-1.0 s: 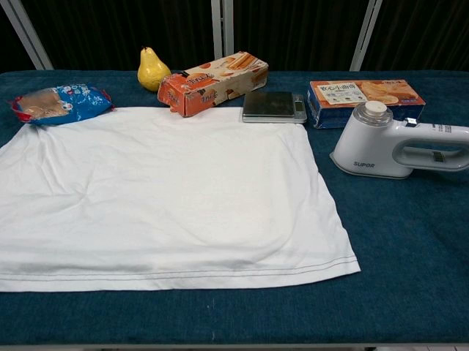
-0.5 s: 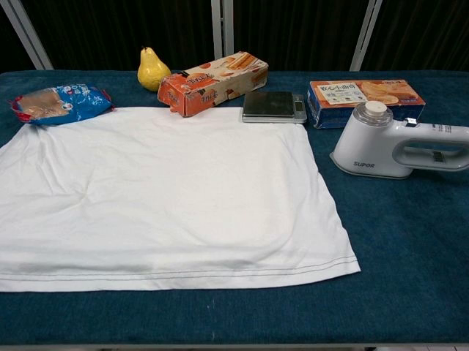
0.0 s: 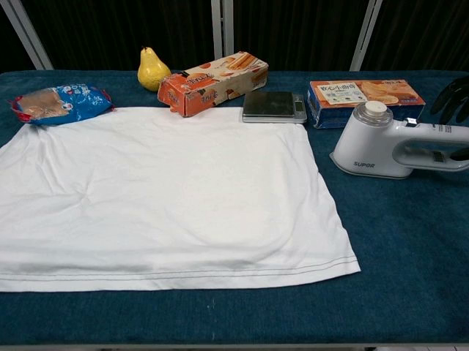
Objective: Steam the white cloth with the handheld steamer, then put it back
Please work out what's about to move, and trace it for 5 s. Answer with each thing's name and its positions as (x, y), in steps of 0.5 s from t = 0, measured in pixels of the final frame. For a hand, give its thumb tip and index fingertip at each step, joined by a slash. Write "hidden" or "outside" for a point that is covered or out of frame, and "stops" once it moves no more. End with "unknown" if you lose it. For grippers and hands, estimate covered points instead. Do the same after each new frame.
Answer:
white handheld steamer: (396, 143) (396, 143) (396, 143) (399, 146) (398, 150) (391, 145) (381, 134) (329, 130) (289, 128) (270, 130) (259, 151)
right robot hand: (451, 156)/(432, 112) (430, 159)/(418, 123) (424, 165)/(419, 146) (424, 171)/(425, 158) (415, 176)/(417, 159) (411, 160)/(405, 150) (413, 140)/(394, 136) (361, 136)/(339, 131) (322, 138)/(298, 130) (301, 140)/(279, 135) (290, 160)/(265, 156)
left robot hand: outside outside outside outside outside outside outside outside (0, 171)/(38, 140) (52, 195)/(83, 168) (52, 203)/(81, 175)

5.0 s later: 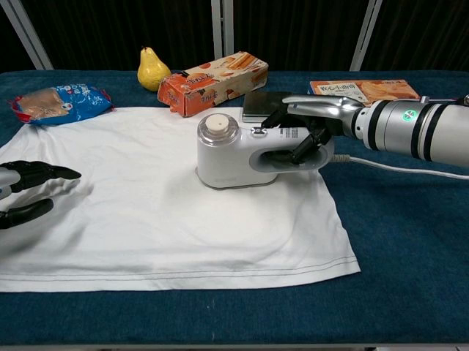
white handheld steamer: (259, 151) (247, 181) (237, 178) (281, 167) (281, 141) (244, 153) (243, 165) (276, 154) (341, 132) (405, 126) (407, 147)
right robot hand: (290, 160)/(265, 156) (286, 189)/(256, 185) (279, 178)/(252, 176) (315, 169)/(291, 167) (317, 150)/(289, 147) (280, 161)/(254, 158) (278, 165)/(259, 161) (312, 151)/(294, 146) (384, 130)/(364, 123) (449, 128)/(429, 118) (429, 159)/(417, 116)
left robot hand: (52, 203)/(81, 175) (55, 207)/(83, 179) (56, 207)/(83, 180) (56, 206)/(84, 178) (56, 203)/(84, 175) (57, 202)/(84, 174) (59, 203)/(86, 175) (62, 204)/(89, 176) (55, 194)/(82, 166) (36, 168)/(62, 141) (7, 143)/(34, 118)

